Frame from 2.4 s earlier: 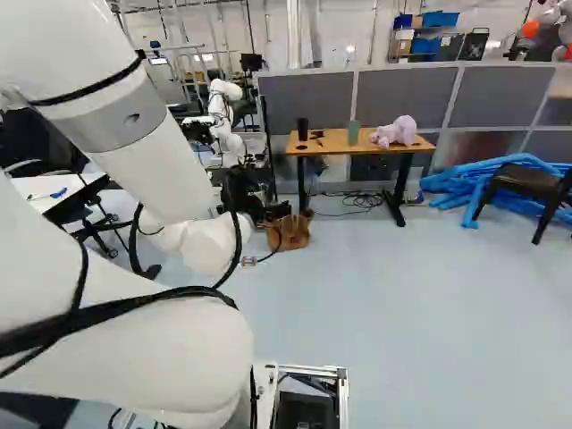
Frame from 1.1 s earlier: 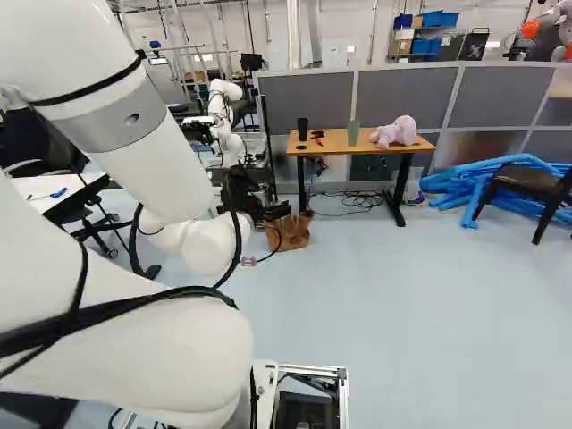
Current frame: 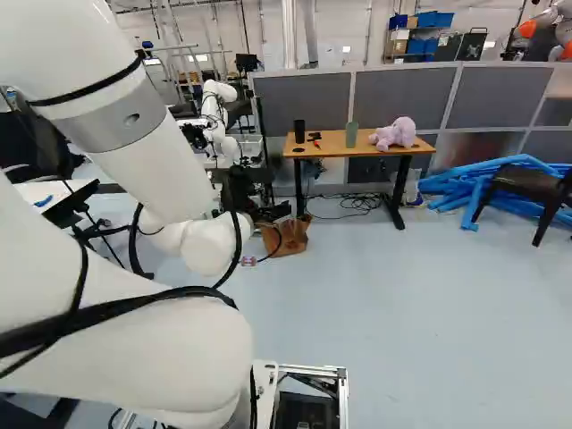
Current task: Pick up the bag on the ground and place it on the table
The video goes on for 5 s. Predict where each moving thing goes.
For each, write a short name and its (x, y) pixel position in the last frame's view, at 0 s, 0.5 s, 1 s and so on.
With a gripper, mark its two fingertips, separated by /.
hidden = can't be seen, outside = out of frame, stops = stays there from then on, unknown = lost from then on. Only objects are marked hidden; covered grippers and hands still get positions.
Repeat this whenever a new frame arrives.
brown Trader Joe's bag: (284, 237) (283, 241) (281, 244) (279, 251) (276, 258) (273, 265) (270, 275) (267, 285) (265, 291) stops
robot gripper: (198, 259)/(240, 259) (198, 259)/(240, 259) (198, 259)/(240, 259) (198, 259)/(240, 259) (198, 259)/(240, 259) (198, 259)/(240, 259) (198, 259)/(240, 259) (198, 259)/(240, 259) (200, 258)/(239, 258) (206, 251)/(238, 251) (215, 244)/(237, 244)

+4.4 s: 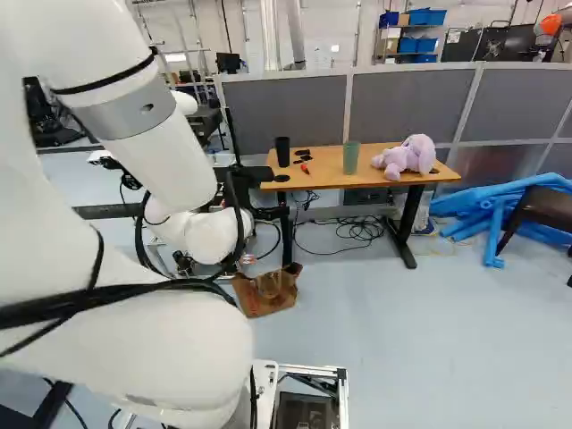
robot gripper: (204, 253)/(239, 253) (214, 244)/(237, 244) (223, 242)/(237, 242) (231, 242)/(239, 242) (236, 252)/(270, 254) (242, 250)/(280, 251) (246, 248)/(282, 248) (249, 248)/(284, 248) (252, 249)/(285, 249) (254, 251)/(285, 251) (256, 255)/(285, 255)

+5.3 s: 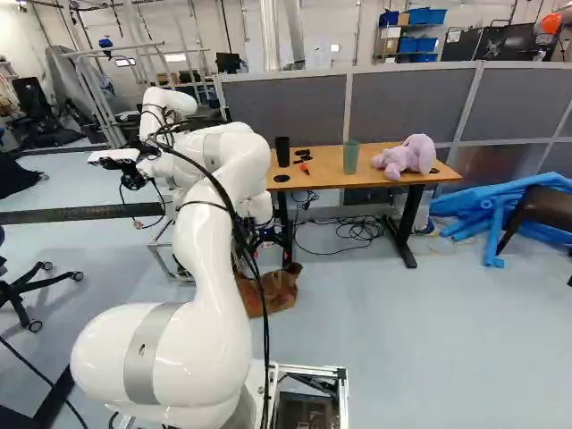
robot gripper: (256, 256)/(285, 256) (258, 261)/(286, 261) (259, 265)/(286, 265) (261, 271)/(286, 273) (263, 279)/(286, 280) (266, 285)/(284, 287) (269, 286)/(281, 287) (272, 287)/(278, 287) (273, 285)/(277, 285) (273, 282)/(277, 282) (272, 278)/(276, 278)

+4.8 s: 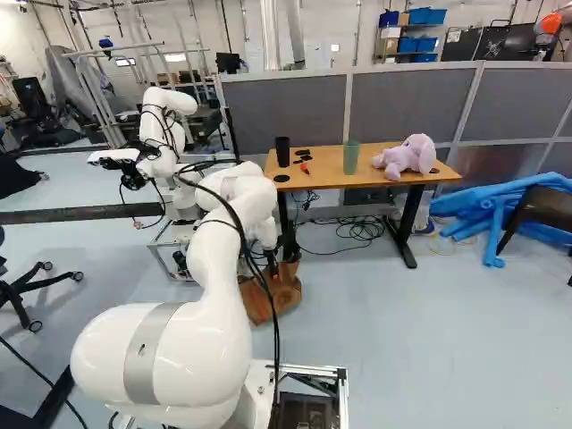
brown Trader Joe's bag: (268, 294) (267, 289) (266, 286) (266, 285) (265, 284) (263, 279) (261, 274) (259, 268) (257, 262) (256, 256) (254, 250)
robot gripper: (273, 280)/(276, 280) (272, 274)/(275, 274) (270, 271)/(274, 271) (269, 270)/(272, 270) (267, 268)/(271, 268) (267, 264)/(270, 264) (266, 258)/(269, 258) (264, 253)/(268, 253) (263, 247)/(267, 247) (262, 241)/(266, 241) (261, 236)/(265, 236)

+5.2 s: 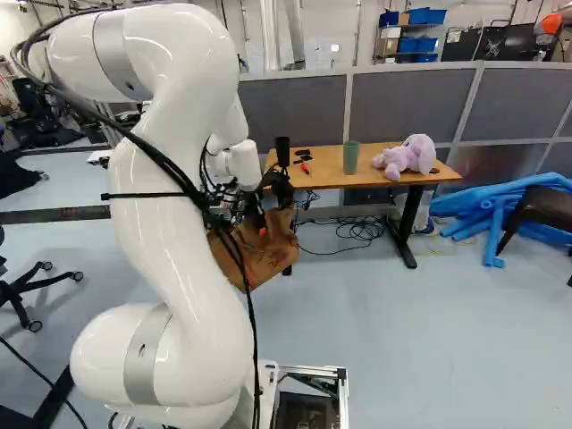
brown Trader Joe's bag: (253, 248) (251, 242) (249, 236) (248, 229) (246, 222) (244, 214) (245, 203) (244, 193) (242, 183) (240, 174) (238, 165)
robot gripper: (261, 234)/(265, 234) (259, 229)/(263, 229) (258, 222)/(262, 222) (257, 216)/(261, 215) (256, 209)/(260, 208) (255, 200)/(260, 199) (255, 189)/(260, 188) (255, 178)/(259, 177) (254, 169)/(258, 168) (252, 159)/(256, 158) (250, 151)/(254, 150)

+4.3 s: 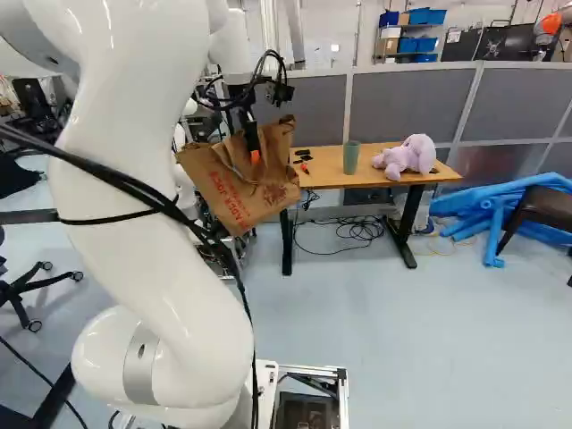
brown Trader Joe's bag: (241, 178) (239, 169) (237, 159) (235, 150) stops
robot gripper: (253, 163)/(257, 162) (251, 154)/(255, 153) (248, 145)/(253, 145) (245, 137)/(250, 136) stops

